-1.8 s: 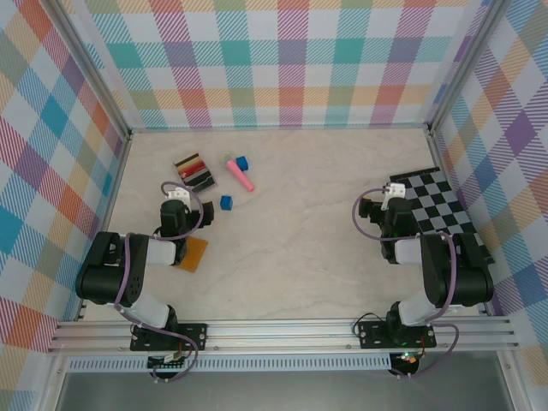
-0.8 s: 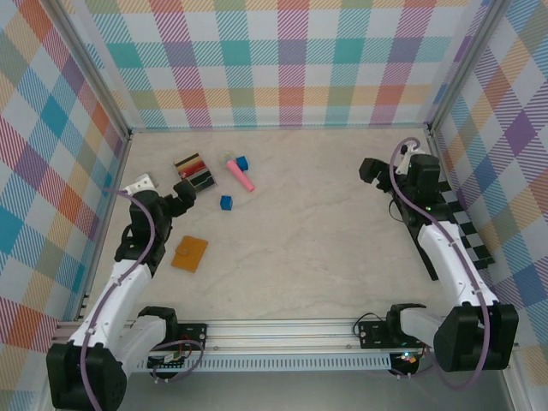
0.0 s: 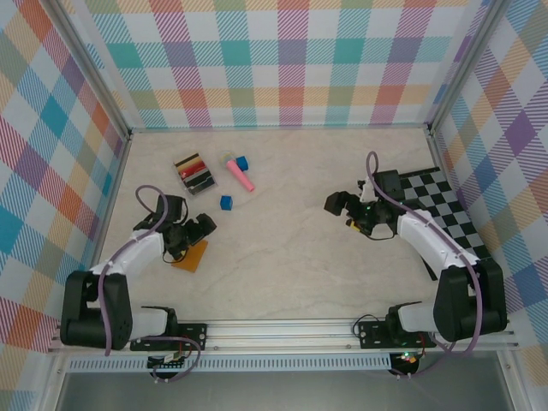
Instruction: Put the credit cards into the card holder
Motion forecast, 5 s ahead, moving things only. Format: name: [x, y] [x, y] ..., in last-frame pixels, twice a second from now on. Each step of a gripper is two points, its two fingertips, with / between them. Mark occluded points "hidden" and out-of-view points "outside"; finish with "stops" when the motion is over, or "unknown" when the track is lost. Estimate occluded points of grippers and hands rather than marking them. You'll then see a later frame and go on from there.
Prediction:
orange leather card holder: [189, 254] [220, 245] [270, 250] [270, 250] [277, 255] [284, 260] [285, 261] [285, 260] [287, 258] stops
robot's left gripper: [188, 247]/[210, 229] [228, 240]/[252, 234] [270, 227]/[293, 230] [222, 253]/[247, 242] [237, 258]/[259, 246] [259, 258]/[275, 249] [266, 260]/[279, 252] [268, 260]/[282, 251] [273, 255]/[276, 253] [280, 246]/[280, 246] [279, 248]/[279, 248]
robot's right gripper: [325, 208]/[346, 222] [327, 215]/[348, 230] [326, 211]/[339, 219] [264, 226]/[274, 227] [280, 245]/[290, 247] [289, 253]/[299, 259] [293, 252]/[298, 254] [296, 264]/[299, 265] [297, 263]/[300, 264] [293, 247]/[302, 249] [287, 252]/[297, 252]

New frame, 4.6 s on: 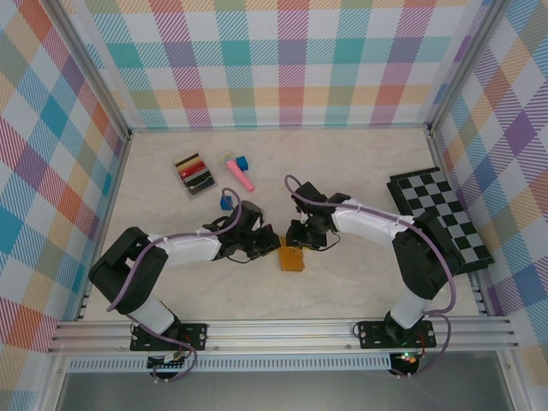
clear box of credit cards: [195, 175] [195, 175] [195, 175] [195, 175] [195, 175] [195, 175] [195, 175] [195, 175] [206, 177] [229, 179] [253, 187]
gold credit card with black stripe: [188, 161] [188, 161] [188, 161] [188, 161] [188, 161] hidden [188, 161] [188, 161] [196, 165] [217, 170] [239, 179]
blue cube: [226, 203] [226, 203] [226, 203] [226, 203] [226, 203] [226, 203] [226, 203] [226, 203] [226, 203] [235, 208] [236, 210]
robot's left gripper: [280, 246]/[280, 246] [278, 249]/[278, 249] [276, 248]/[276, 248] [275, 253]/[277, 252] [254, 237]/[268, 233] [177, 184]/[198, 166] [159, 162]/[170, 139] [174, 161]/[180, 138] [192, 165]/[199, 143] [219, 178]/[229, 159] [241, 181]/[253, 166]
robot's right gripper: [290, 246]/[300, 247] [290, 252]/[296, 252] [309, 254]/[313, 254] [316, 258]/[321, 258] [311, 245]/[322, 244] [299, 228]/[324, 230] [300, 229]/[326, 232] [299, 229]/[325, 232] [299, 230]/[325, 232] [303, 236]/[329, 240] [311, 237]/[336, 243]

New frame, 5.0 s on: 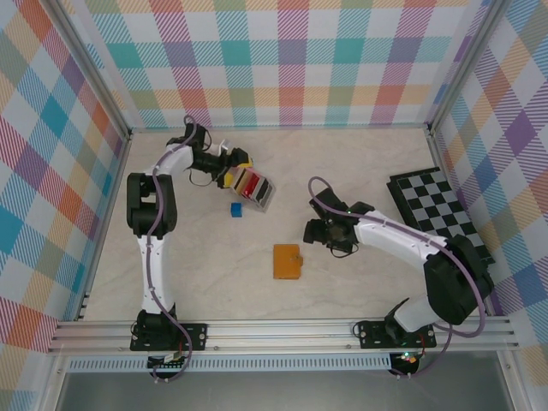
clear box of credit cards: [253, 187] [289, 202] [301, 210] [301, 210] [288, 211] [281, 212] [284, 213] [293, 216] stops
gold credit card with black stripe: [239, 179] [282, 188] [298, 194] [298, 194] [292, 197] [289, 199] [293, 201] [304, 208] [306, 210] stops
robot's left gripper: [241, 181]/[253, 166] [284, 187]/[297, 176] [295, 178]/[314, 171] [246, 178]/[270, 168] [236, 209]/[259, 194] [256, 188]/[276, 171] [279, 190]/[296, 174] [310, 190]/[329, 176] [274, 180]/[299, 169] [257, 219]/[274, 207] [267, 219]/[279, 209]
robot's right gripper: [311, 237]/[337, 243] [331, 233]/[352, 244] [322, 219]/[340, 230] [305, 210]/[321, 219] [275, 221]/[292, 229] [307, 213]/[326, 223] [323, 223]/[345, 235] [337, 225]/[359, 236] [326, 216]/[348, 222] [307, 208]/[328, 206] [307, 209]/[329, 207]

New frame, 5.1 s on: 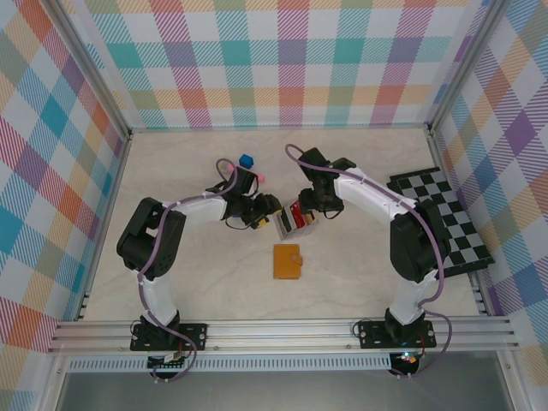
gold credit card with black stripe: [307, 212] [308, 212] [308, 212] [308, 212] [308, 212] [308, 213] [309, 213] [309, 212] [309, 210] [308, 208] [314, 202]
robot's left gripper: [269, 220]/[280, 211] [271, 222]/[282, 214] [271, 222]/[282, 215] [272, 223]/[282, 216] [272, 223]/[283, 216] [272, 223]/[283, 216] [272, 225]/[283, 218] [272, 225]/[283, 218] [272, 225]/[283, 218] [271, 225]/[283, 218] [269, 205]/[286, 193]
robot's right gripper: [307, 210]/[329, 207] [308, 210]/[329, 206] [310, 209]/[330, 204] [311, 205]/[323, 201] [306, 207]/[320, 202] [308, 211]/[322, 205] [309, 207]/[320, 203] [310, 205]/[317, 203] [311, 203]/[316, 201] [310, 197]/[310, 197] [319, 199]/[319, 199]

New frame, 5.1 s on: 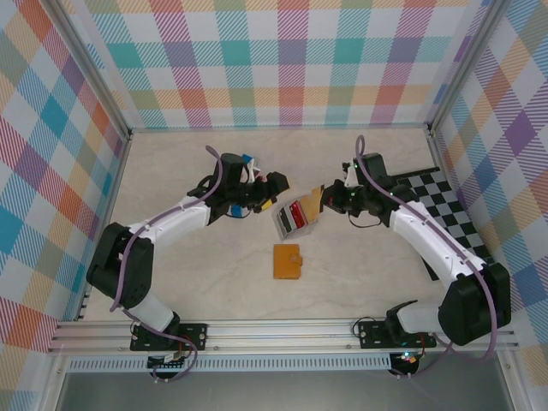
gold credit card with black stripe: [315, 200] [308, 193] [304, 200] [298, 224] [296, 245] [305, 252] [314, 260] [317, 260] stops
robot's left gripper: [277, 200]/[291, 188] [299, 199]/[306, 190] [305, 190]/[305, 190] [299, 198]/[304, 193] [248, 225]/[264, 216] [244, 230]/[261, 221] [259, 237]/[282, 234] [277, 252]/[303, 255] [277, 256]/[304, 258] [278, 256]/[301, 257] [273, 250]/[298, 251]
robot's right gripper: [320, 200]/[320, 200] [311, 191]/[312, 191] [313, 190]/[315, 194] [317, 195]/[317, 195] [293, 249]/[293, 249] [300, 253]/[300, 253] [321, 258]/[321, 258] [323, 258]/[323, 259] stops

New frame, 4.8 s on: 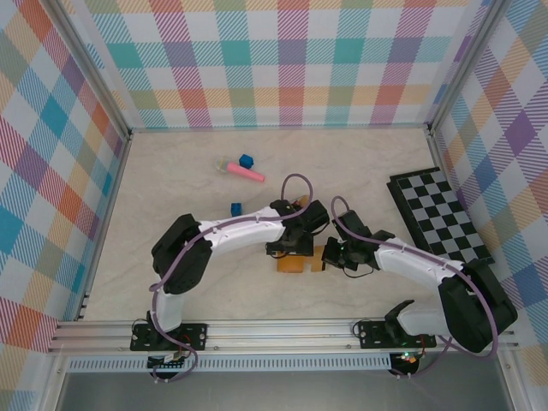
robot's left gripper: [277, 249]/[302, 250] [270, 254]/[294, 256] [277, 253]/[304, 256] [275, 254]/[300, 256] [266, 252]/[290, 254] [273, 250]/[301, 252] [272, 252]/[300, 255] [274, 252]/[301, 256] [275, 248]/[301, 251] [272, 249]/[299, 252] [276, 253]/[300, 256]

